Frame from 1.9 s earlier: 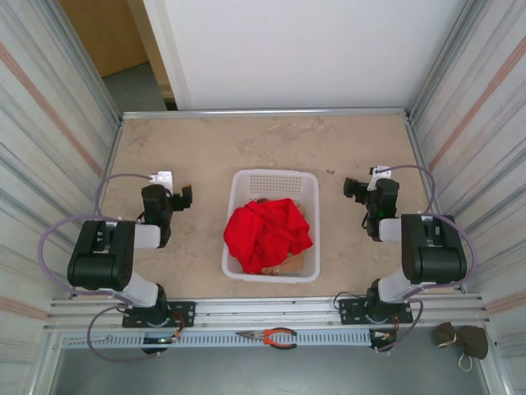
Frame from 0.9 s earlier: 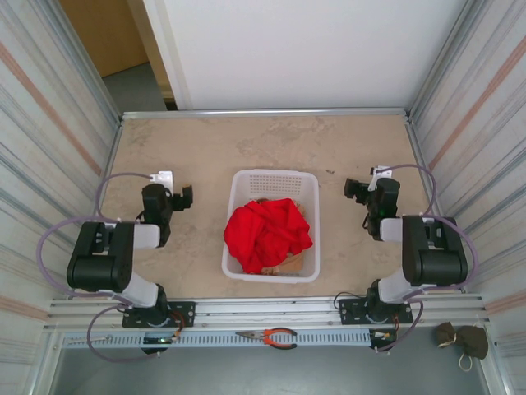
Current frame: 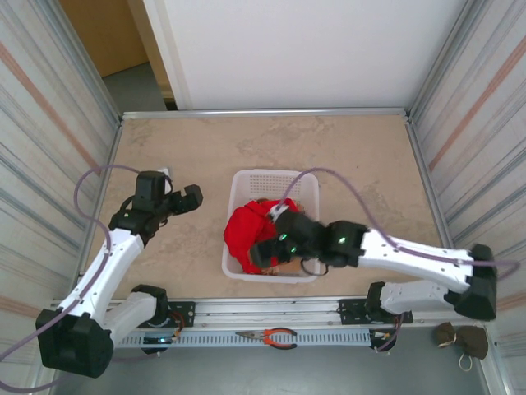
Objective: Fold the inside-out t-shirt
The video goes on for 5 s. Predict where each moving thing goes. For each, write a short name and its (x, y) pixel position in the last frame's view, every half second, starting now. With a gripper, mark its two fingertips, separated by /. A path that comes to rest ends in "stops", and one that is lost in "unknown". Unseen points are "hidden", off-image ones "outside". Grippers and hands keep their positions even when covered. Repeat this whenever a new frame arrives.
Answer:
white plastic basket: (271, 225) (278, 198) (284, 171) (285, 165) (296, 163) (358, 163) (387, 163) (397, 164) (404, 165) stops
red t-shirt: (266, 233) (273, 206) (279, 178) (282, 173) (290, 171) (351, 171) (381, 170) (392, 171) (396, 171) (393, 168) (275, 134)
tan garment: (275, 238) hidden hidden hidden hidden hidden hidden hidden hidden (395, 177) (395, 177)
robot's left gripper: (169, 201)/(197, 193) (168, 205)/(195, 197) (168, 206)/(195, 197) (167, 210)/(193, 199) (166, 215)/(191, 202) (166, 220)/(192, 208) (166, 220)/(191, 207) (166, 222)/(191, 209) (169, 225)/(194, 212) (172, 225)/(197, 213) (171, 216)/(196, 204)
robot's right gripper: (255, 252)/(281, 241) (221, 317)/(248, 296) (263, 229)/(291, 228) (218, 190)/(247, 186) (212, 161)/(237, 162) (284, 158)/(308, 164) (301, 159)/(324, 167) (328, 172)/(350, 182) (379, 152)/(402, 170) (377, 153)/(377, 153) (284, 83)/(284, 83)

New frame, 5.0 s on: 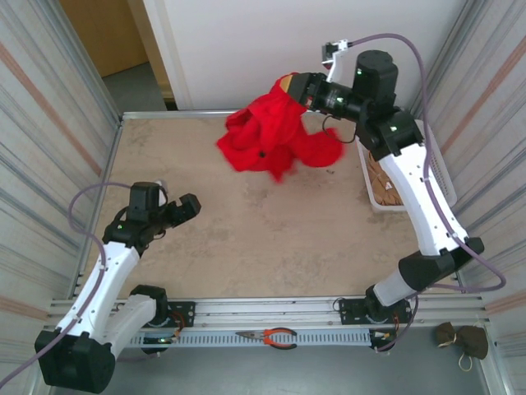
red t-shirt: (275, 134) (233, 194) (230, 195) (231, 196) (246, 196) (258, 198) (267, 200) (274, 201) (277, 196) (278, 190) (274, 193)
robot's left gripper: (171, 216)/(196, 204) (168, 216)/(192, 203) (154, 220)/(177, 202) (155, 213)/(176, 196) (154, 214)/(176, 196) (171, 211)/(185, 199) (206, 240)/(223, 233) (231, 235)/(250, 238) (241, 241)/(241, 241) (186, 160)/(186, 160) (168, 169)/(169, 169)
robot's right gripper: (285, 82)/(285, 82) (294, 155)/(310, 163) (250, 213)/(267, 211) (249, 213)/(264, 212) (258, 210)/(258, 210) (312, 202)/(312, 202) (312, 204)/(312, 204) (311, 205)/(311, 205) (312, 204)/(312, 204) (331, 160)/(331, 160) (343, 161)/(343, 161)

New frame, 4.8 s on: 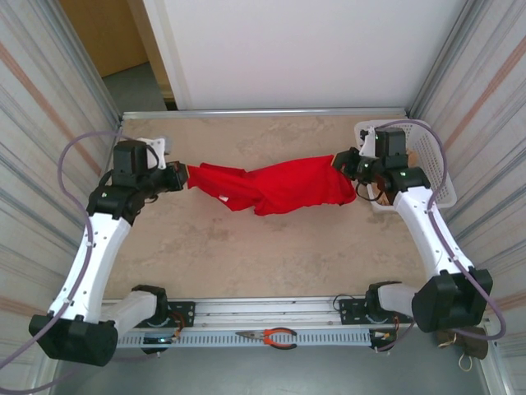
red t-shirt: (278, 185) (268, 204) (267, 209) (267, 202) (264, 183) (263, 175) (264, 154) (265, 135) (265, 138) (253, 123) (258, 155)
robot's left gripper: (186, 170)/(187, 170) (169, 177)/(169, 177) (179, 194)/(179, 193) (178, 192)/(178, 192) (163, 179)/(164, 178) (146, 153)/(146, 153) (139, 134)/(140, 133) (126, 110)/(126, 110) (142, 116)/(142, 116) (138, 83)/(138, 82) (205, 210)/(205, 210)
robot's right gripper: (333, 162)/(334, 162) (340, 167)/(352, 177) (258, 219)/(275, 216) (251, 229)/(259, 227) (317, 148)/(317, 148) (357, 139)/(357, 139) (360, 108)/(361, 108) (375, 72)/(375, 72) (352, 74)/(352, 74) (326, 29)/(326, 29) (310, 197)/(310, 197)

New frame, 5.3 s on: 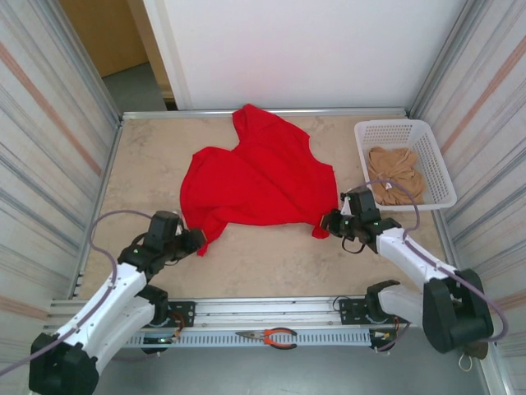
red t-shirt: (261, 176) (261, 178) (261, 178) (261, 178) (255, 164) (263, 140) (272, 200) (280, 221) stops
robot's left gripper: (194, 242)/(203, 238) (180, 218)/(195, 210) (190, 208)/(203, 202) (190, 209)/(201, 205) (185, 179)/(185, 179) (144, 116)/(145, 116) (168, 154)/(169, 154) (186, 195)/(197, 188) (205, 199)/(217, 195) (208, 194)/(218, 191) (212, 187)/(213, 187)
robot's right gripper: (323, 223)/(323, 223) (327, 223)/(327, 223) (326, 223)/(326, 223) (325, 222)/(325, 222) (330, 179)/(330, 179) (381, 100)/(381, 100) (356, 130)/(356, 130) (342, 163)/(342, 163) stops

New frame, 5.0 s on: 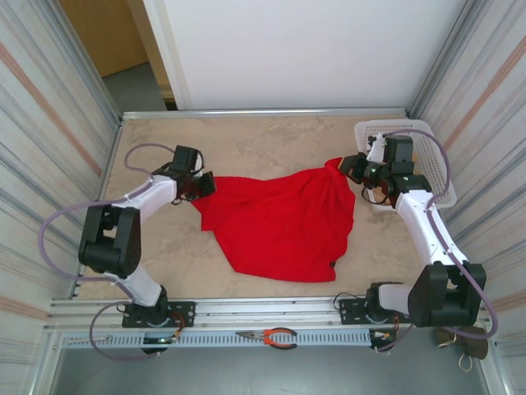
red t-shirt: (281, 222) (275, 180) (280, 193) (279, 193) (279, 193) (279, 193) (279, 193) (277, 157) (272, 155) (268, 163) (264, 170)
robot's left gripper: (213, 188)/(213, 188) (187, 143)/(187, 143) (207, 190)/(215, 186) (207, 206)/(218, 202) (212, 201)/(222, 198) (214, 206)/(223, 204) (218, 208)/(219, 208) (179, 106)/(179, 106) (164, 102)/(164, 101) (186, 100)/(186, 100) (163, 80)/(163, 79)
robot's right gripper: (340, 165)/(340, 165) (358, 147)/(358, 147) (345, 157)/(345, 157) (344, 161)/(344, 161) (344, 161)/(344, 161) (344, 161)/(344, 161) (344, 161)/(344, 161) (371, 104)/(371, 104) (392, 96)/(392, 96) (340, 78)/(340, 78) (344, 45)/(344, 45)

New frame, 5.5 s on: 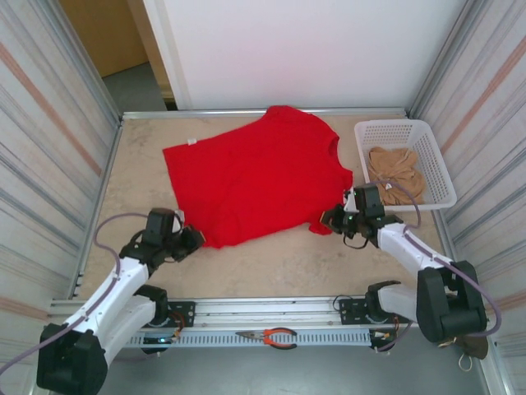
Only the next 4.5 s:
red t-shirt: (261, 177) (263, 189) (264, 192) (262, 190) (257, 192) (252, 194) (248, 195) (248, 195) (251, 191) (249, 196)
robot's left gripper: (204, 239)/(204, 239) (199, 246)/(209, 239) (208, 205)/(223, 195) (217, 173)/(230, 165) (189, 185)/(197, 173) (187, 218)/(195, 204) (209, 210)/(221, 197) (210, 190)/(222, 180) (207, 196)/(216, 185) (202, 203)/(214, 191)
robot's right gripper: (321, 219)/(321, 219) (332, 221)/(346, 230) (328, 212)/(335, 217) (320, 213)/(327, 218) (308, 190)/(315, 195) (309, 166)/(317, 172) (299, 162)/(309, 167) (279, 207)/(290, 210) (300, 193)/(309, 198) (312, 193)/(323, 196)

